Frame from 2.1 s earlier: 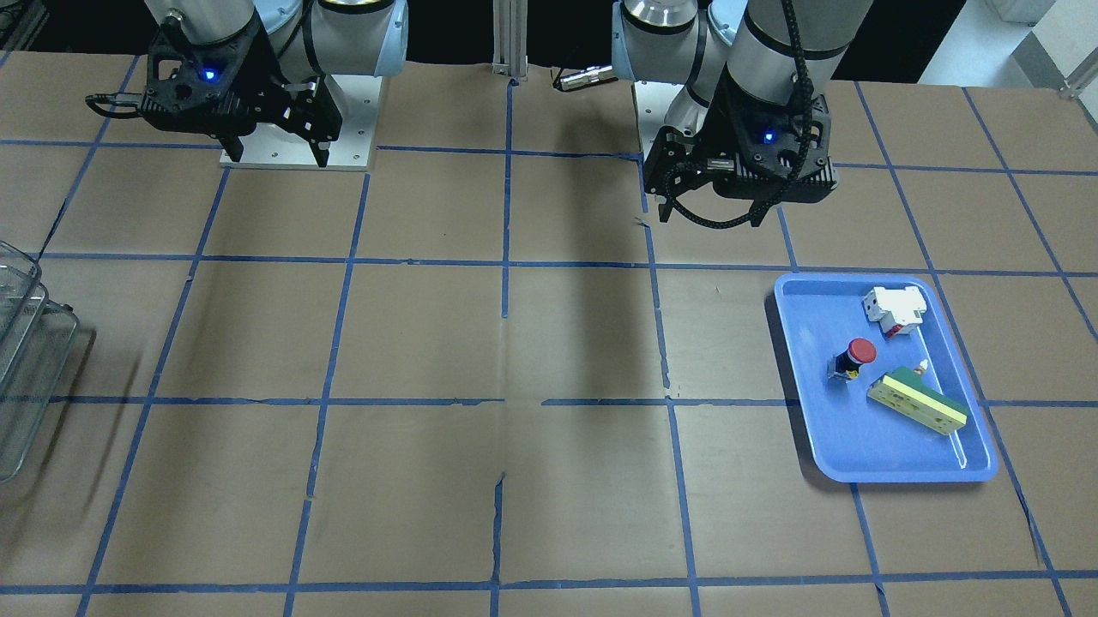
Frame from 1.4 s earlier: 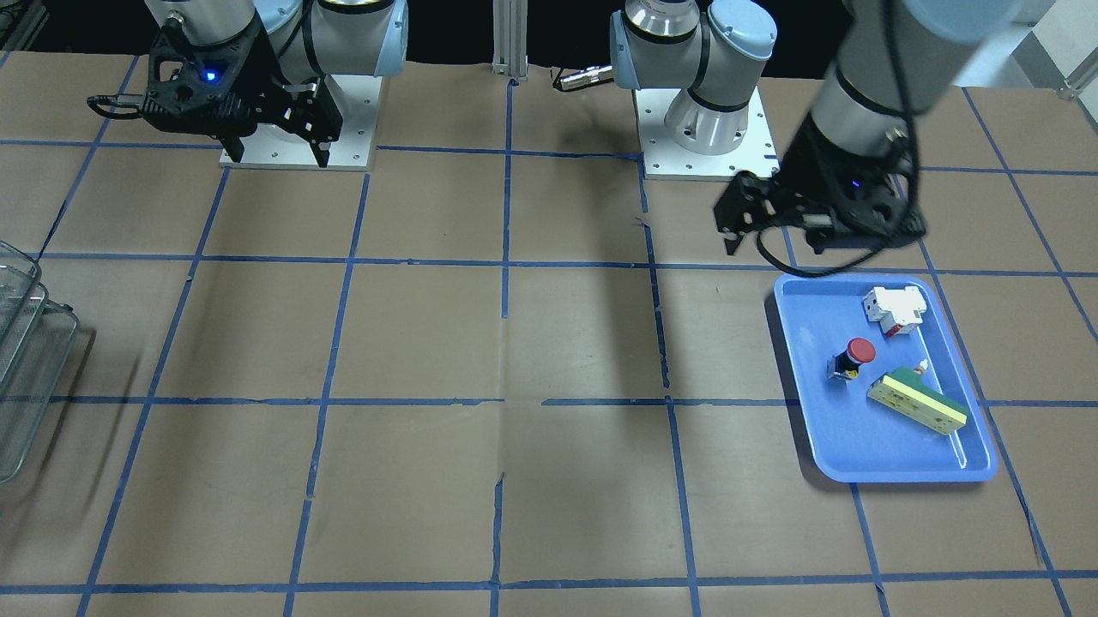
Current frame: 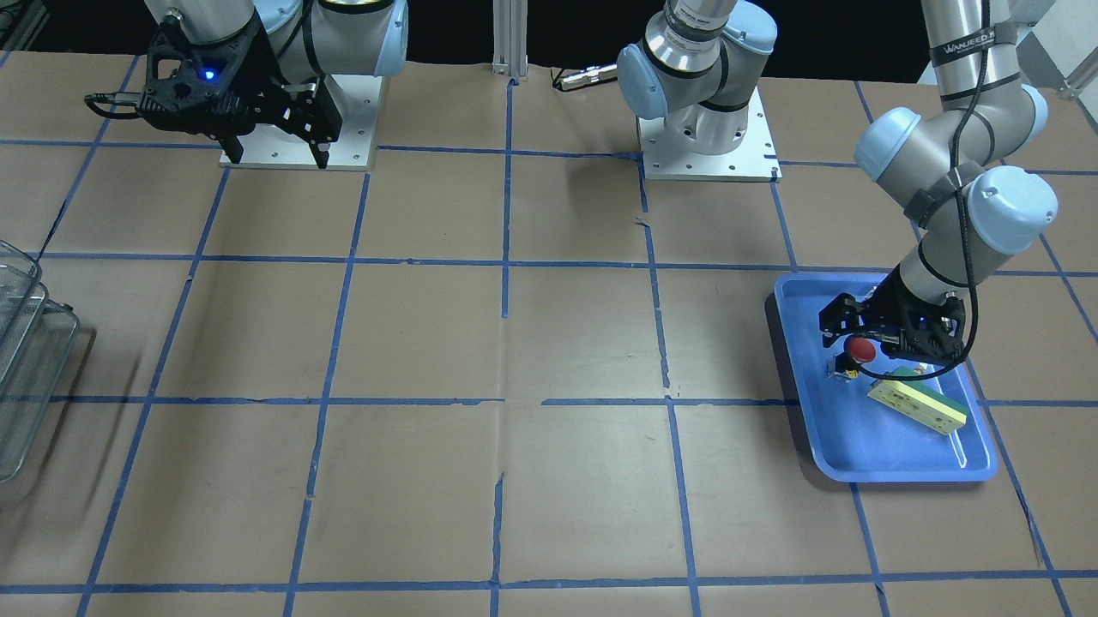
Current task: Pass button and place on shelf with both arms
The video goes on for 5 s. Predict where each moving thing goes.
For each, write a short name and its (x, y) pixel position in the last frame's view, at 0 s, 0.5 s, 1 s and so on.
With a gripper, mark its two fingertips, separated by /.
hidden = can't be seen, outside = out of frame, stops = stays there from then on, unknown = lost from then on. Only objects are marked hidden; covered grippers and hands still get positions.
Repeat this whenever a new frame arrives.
red-capped push button: (853, 358) (856, 358) (860, 357) (801, 350) (685, 338) (576, 308) (486, 269) (446, 239) (407, 209) (374, 182) (362, 164)
robot's left gripper: (886, 354)/(826, 344) (877, 359)/(823, 349) (865, 359)/(839, 354) (847, 355)/(819, 349) (715, 346)/(688, 335) (581, 308)/(558, 294) (485, 266)/(461, 248) (423, 214)/(399, 191) (396, 188)/(370, 162) (389, 187)/(362, 160) (376, 171)/(349, 143)
robot's right gripper: (319, 162)/(241, 157) (319, 162)/(240, 157) (319, 162)/(240, 157) (318, 162)/(239, 156) (345, 154)/(269, 158) (343, 157)/(268, 191) (329, 159)/(271, 219) (330, 161)/(283, 225) (332, 168)/(293, 232) (337, 138)/(296, 199) (343, 136)/(301, 196)

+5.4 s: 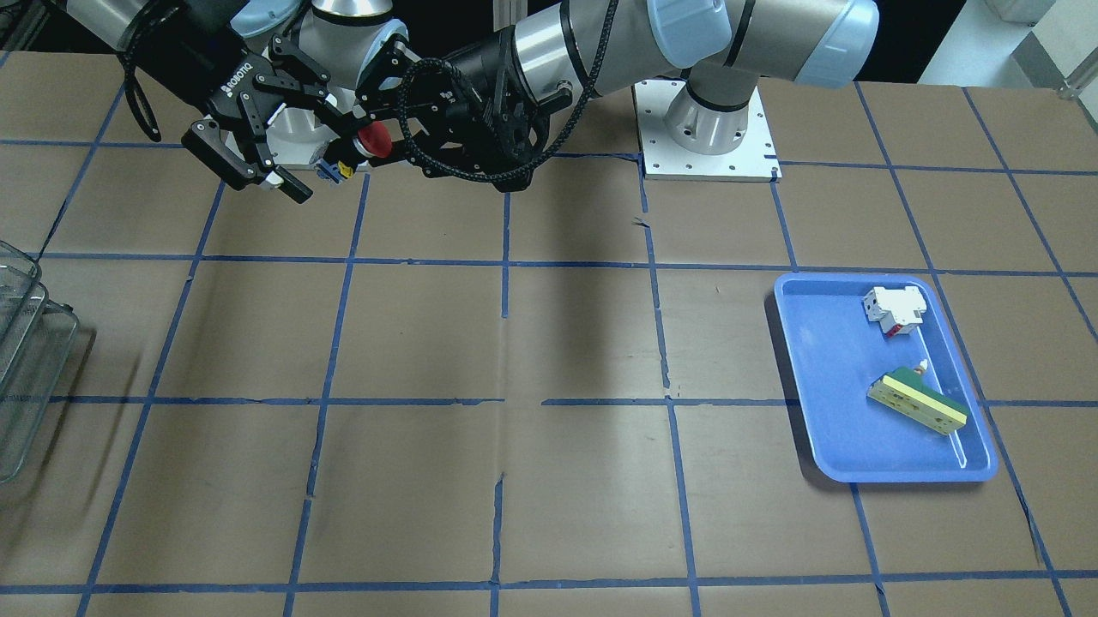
red-capped push button: (353, 151) (352, 145) (350, 138) (344, 137) (327, 151) (310, 165) (267, 187) (133, 234) (2, 279) hidden hidden
robot's left gripper: (366, 157)/(338, 128) (363, 144)/(335, 113) (363, 135)/(334, 104) (363, 133)/(334, 101) (379, 149)/(330, 94) (404, 161)/(338, 89) (480, 207)/(405, 155) (661, 216)/(585, 202) (760, 222)/(683, 229) (782, 226)/(703, 230) (804, 220)/(725, 224)
robot's right gripper: (349, 136)/(307, 195) (352, 136)/(313, 195) (351, 155)/(329, 187) (348, 158)/(330, 184) (347, 158)/(329, 183) (340, 162)/(322, 187) (272, 205)/(249, 232) (109, 250)/(76, 274) (4, 263)/outside outside outside

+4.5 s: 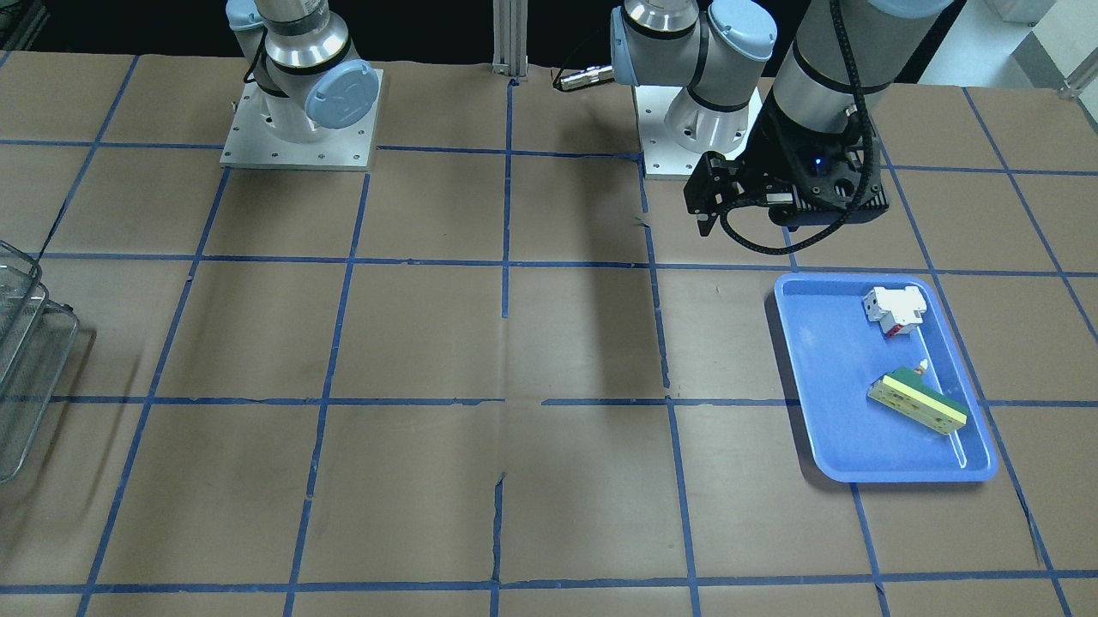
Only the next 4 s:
robot's left gripper: (785, 226)/(705, 230) (805, 220)/(725, 223) stops
robot's right gripper: outside outside outside outside (48, 213)/outside (234, 184)/(150, 179) (330, 135)/(246, 136) (327, 133)/(245, 133) (308, 139)/(226, 135)

